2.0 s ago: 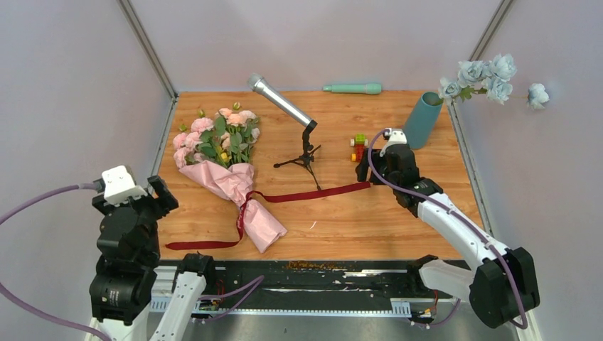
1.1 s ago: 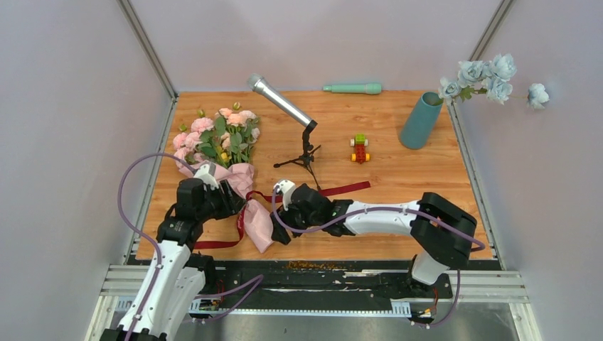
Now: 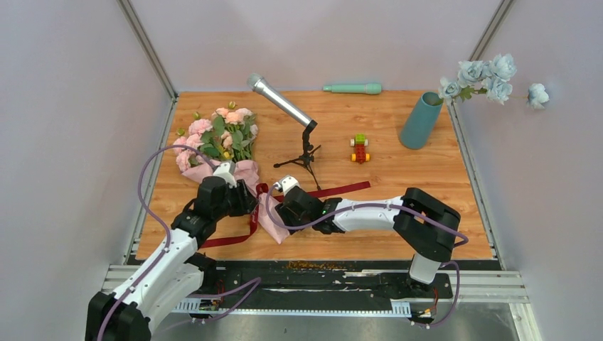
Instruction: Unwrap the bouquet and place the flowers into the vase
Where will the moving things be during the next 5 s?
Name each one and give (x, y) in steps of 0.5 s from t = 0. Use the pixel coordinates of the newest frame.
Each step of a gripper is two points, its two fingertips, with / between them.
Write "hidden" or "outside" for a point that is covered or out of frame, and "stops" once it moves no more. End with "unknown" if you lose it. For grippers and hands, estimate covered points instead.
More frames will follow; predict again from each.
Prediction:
robot's left gripper: (248, 202)/(258, 201) (250, 199)/(254, 199) (253, 200)/(256, 200) (255, 198)/(259, 198) (254, 193)/(254, 193) (256, 197)/(257, 197) (256, 191)/(260, 191) (257, 192)/(261, 193) (255, 191)/(255, 191) (250, 192)/(250, 192) (247, 199)/(247, 199)

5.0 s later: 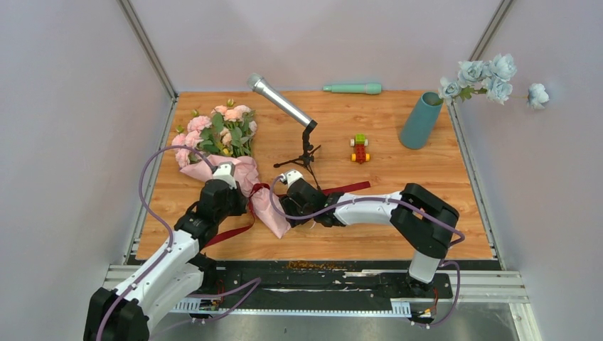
robot's right gripper: (288, 218)/(298, 212) (271, 208)/(282, 197) (255, 202)/(263, 193) (253, 197)/(259, 188) (253, 196)/(257, 190) (255, 190)/(255, 190) (262, 186)/(263, 186) (276, 179)/(277, 179) (267, 189)/(270, 185) (253, 189)/(257, 182) (251, 193)/(254, 187)

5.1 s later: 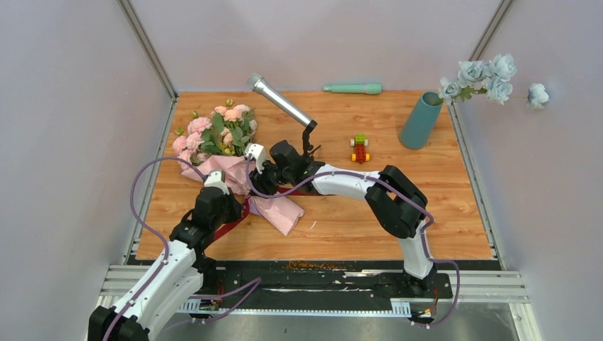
robot's left gripper: (242, 205)/(242, 205) (242, 205)/(242, 205) (240, 205)/(240, 205) (236, 207)/(236, 207) (234, 209)/(234, 209) (233, 197)/(249, 194) (240, 198)/(258, 197) (244, 198)/(256, 197) (248, 199)/(254, 199) (246, 197)/(246, 197) (241, 198)/(241, 198)
robot's right gripper: (251, 193)/(254, 187) (254, 195)/(257, 189) (262, 192)/(262, 191) (267, 189)/(268, 189) (275, 192)/(277, 191) (271, 194)/(280, 186) (261, 194)/(269, 183) (263, 193)/(267, 189) (265, 192)/(266, 191) (269, 188)/(269, 187) (286, 187)/(286, 187)

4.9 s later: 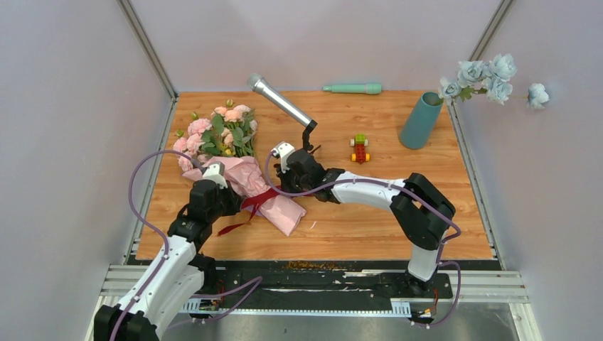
robot's left gripper: (242, 198)/(242, 198) (235, 199)/(235, 199) (228, 202)/(228, 202) (219, 194)/(233, 188) (250, 195)/(265, 197) (260, 190)/(276, 195) (267, 194)/(276, 198) (269, 195)/(273, 197) (269, 193)/(269, 193) (259, 189)/(259, 189) (238, 190)/(238, 190)
robot's right gripper: (283, 187)/(283, 187) (295, 190)/(295, 189) (300, 196)/(301, 195) (295, 192)/(305, 186) (293, 190)/(302, 183) (291, 195)/(299, 188) (293, 194)/(297, 190) (293, 194)/(297, 190) (296, 192)/(296, 191) (305, 190)/(305, 190) (318, 195)/(319, 194)

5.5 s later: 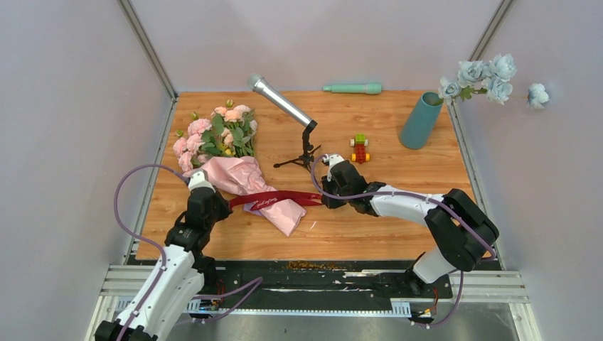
robot's left gripper: (227, 201)/(227, 201) (216, 192)/(232, 186) (252, 191)/(270, 192) (268, 189)/(286, 195) (270, 190)/(283, 196) (271, 186)/(280, 189) (273, 188)/(273, 188) (249, 183)/(249, 183) (230, 196)/(230, 196) (207, 204)/(207, 204) (184, 211)/(196, 198)
robot's right gripper: (322, 200)/(323, 200) (321, 200)/(331, 197) (317, 199)/(329, 195) (315, 199)/(323, 196) (314, 199)/(321, 197) (315, 199)/(320, 197) (318, 198)/(318, 198) (333, 199)/(334, 199) (344, 202)/(345, 202) (349, 200)/(352, 200) (338, 196)/(354, 195)

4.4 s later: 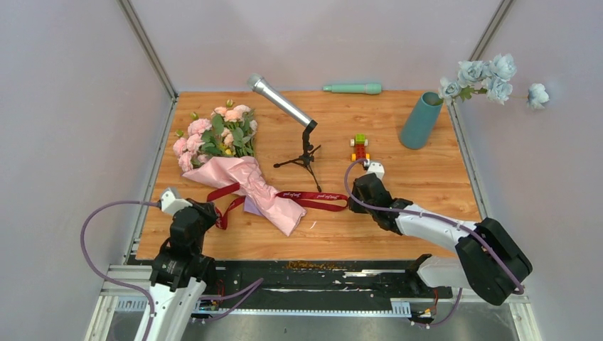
robot's left gripper: (211, 202)/(211, 202) (189, 209)/(193, 203) (199, 200)/(221, 186) (223, 194)/(245, 186) (227, 197)/(248, 190) (228, 198)/(249, 191) (229, 201)/(250, 194) (236, 205)/(254, 198) (244, 201)/(257, 195) (250, 197)/(254, 196) (248, 193)/(248, 193)
robot's right gripper: (349, 200)/(352, 200) (343, 194)/(357, 194) (305, 199)/(319, 192) (277, 198)/(287, 192) (279, 196)/(284, 193) (277, 194)/(283, 191) (282, 190)/(283, 190) (289, 200)/(297, 195) (279, 203)/(288, 196) (280, 199)/(280, 199) (276, 196)/(278, 194)

